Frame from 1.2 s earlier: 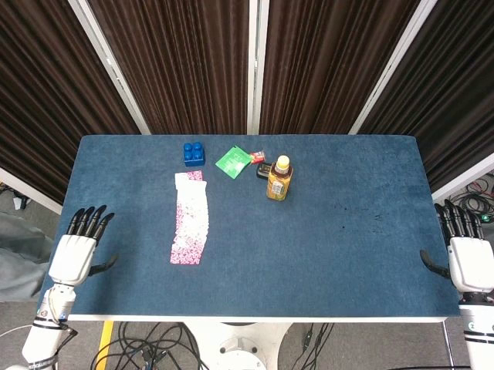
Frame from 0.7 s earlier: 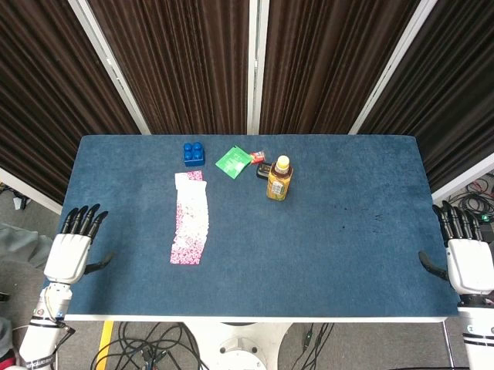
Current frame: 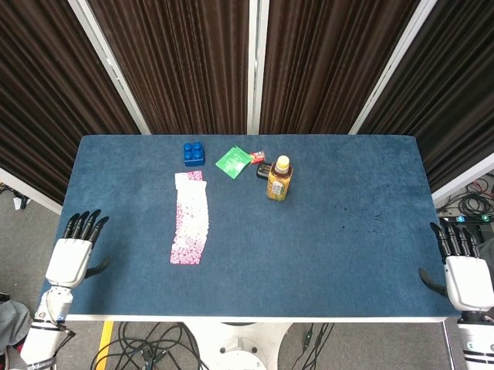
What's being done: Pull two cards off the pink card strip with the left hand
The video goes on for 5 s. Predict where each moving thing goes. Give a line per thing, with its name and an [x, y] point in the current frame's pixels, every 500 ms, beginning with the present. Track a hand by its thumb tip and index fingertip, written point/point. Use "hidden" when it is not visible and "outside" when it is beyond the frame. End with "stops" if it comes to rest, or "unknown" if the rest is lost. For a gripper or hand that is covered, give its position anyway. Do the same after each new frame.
pink patterned card: [186, 254] [186, 254] [186, 254] [186, 254] [184, 253] [168, 252] [150, 248] [139, 243] stops
pink patterned card: [186, 251] [186, 251] [186, 251] [186, 251] [186, 251] [186, 251] [186, 251] [186, 251] [186, 251] [186, 251] [196, 255]
left robot hand: [109, 257]/[109, 217] [122, 267]/[132, 236] [153, 277]/[169, 252] [169, 276]/[186, 254] [170, 273]/[187, 250] [157, 273]/[172, 250] [141, 269]/[154, 247] [139, 267]/[151, 243] [155, 270]/[170, 246] [169, 274]/[185, 251] [178, 278]/[194, 256]
right robot hand: [420, 268]/[431, 223] [419, 264]/[431, 217] [421, 260]/[433, 213] [425, 258]/[438, 211] [426, 256]/[439, 209] [421, 256]/[433, 209] [417, 256]/[428, 209] [416, 256]/[427, 209] [420, 255]/[431, 208] [426, 255]/[438, 209] [426, 254]/[439, 209]

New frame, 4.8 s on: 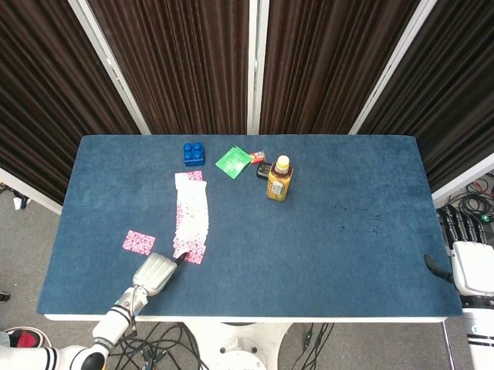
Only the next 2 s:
pink patterned card: [189, 252] [206, 260] [218, 278] stops
left robot hand: [173, 275]/[188, 253] [187, 281]/[204, 261] [196, 298]/[217, 280] [184, 277]/[204, 252] [145, 237]/[154, 206]

